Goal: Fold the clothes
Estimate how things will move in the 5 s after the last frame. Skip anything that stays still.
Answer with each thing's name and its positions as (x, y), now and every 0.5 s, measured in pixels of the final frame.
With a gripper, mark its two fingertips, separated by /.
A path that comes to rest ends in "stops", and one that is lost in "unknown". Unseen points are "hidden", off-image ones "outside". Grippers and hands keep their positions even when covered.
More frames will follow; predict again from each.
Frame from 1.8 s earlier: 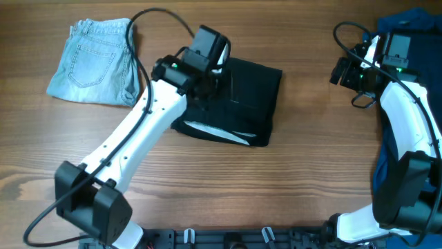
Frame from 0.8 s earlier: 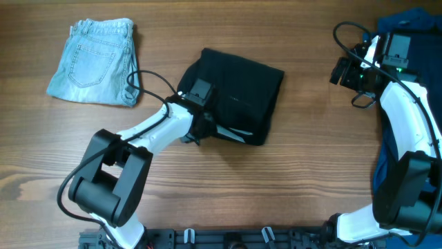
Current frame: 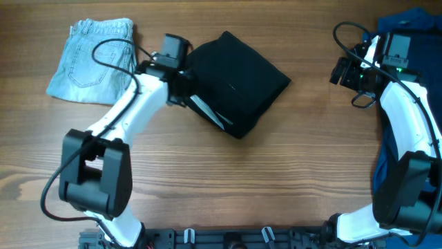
folded black shorts: (233, 84) (233, 84) (236, 77) (236, 75) (236, 75) (236, 75) (239, 73) (186, 38) (122, 17) (99, 44) (100, 55)
robot's left gripper: (185, 92)/(195, 87) (186, 97)/(186, 97) (174, 76)/(174, 76) (211, 95)/(227, 88) (204, 100)/(223, 91) (204, 102)/(220, 94) (213, 91)/(214, 91) (165, 39)/(166, 39) outside (71, 55)/(72, 54) (76, 82)/(89, 67)

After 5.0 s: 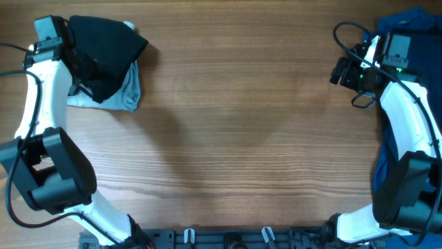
folded black shorts: (100, 55) (97, 59) (97, 61) (95, 62) (91, 65) (87, 66) stops
folded light blue denim shorts: (97, 68) (97, 68) (96, 68) (95, 69) (91, 71) (88, 72) stops
robot's left gripper: (76, 82)/(89, 67) (65, 67)/(66, 65) (121, 94)/(124, 91) (68, 65)/(71, 62) (58, 59)/(59, 57) (131, 38)/(133, 36) (71, 8)/(71, 6) (77, 45)/(78, 43) outside (127, 66)/(128, 66) (138, 76)/(140, 75)

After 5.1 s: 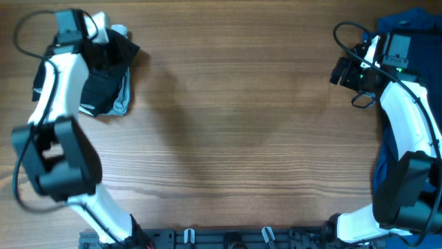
robot's left gripper: (128, 59)/(135, 56) (107, 41)/(135, 31) (107, 41)/(135, 31) (107, 41)/(135, 31) (107, 41)/(135, 31) (107, 41)/(135, 31) (107, 41)/(135, 31) (107, 41)/(135, 31) (70, 27)/(103, 16) (57, 82)/(112, 88) (110, 109)/(148, 115)
robot's right gripper: (334, 72)/(365, 84) (334, 72)/(365, 84) (391, 59)/outside (345, 125)/(387, 123) (328, 122)/(365, 117) (320, 123)/(355, 122) (310, 129)/(347, 125) stops

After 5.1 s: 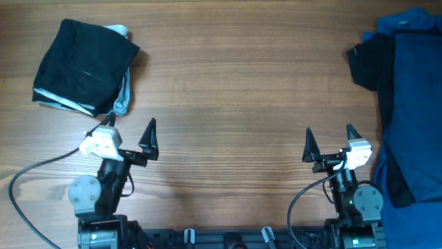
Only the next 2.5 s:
robot's left gripper: (114, 112)/(151, 118) (119, 125)/(154, 127) (116, 129)/(152, 130) (109, 133)/(145, 131) stops

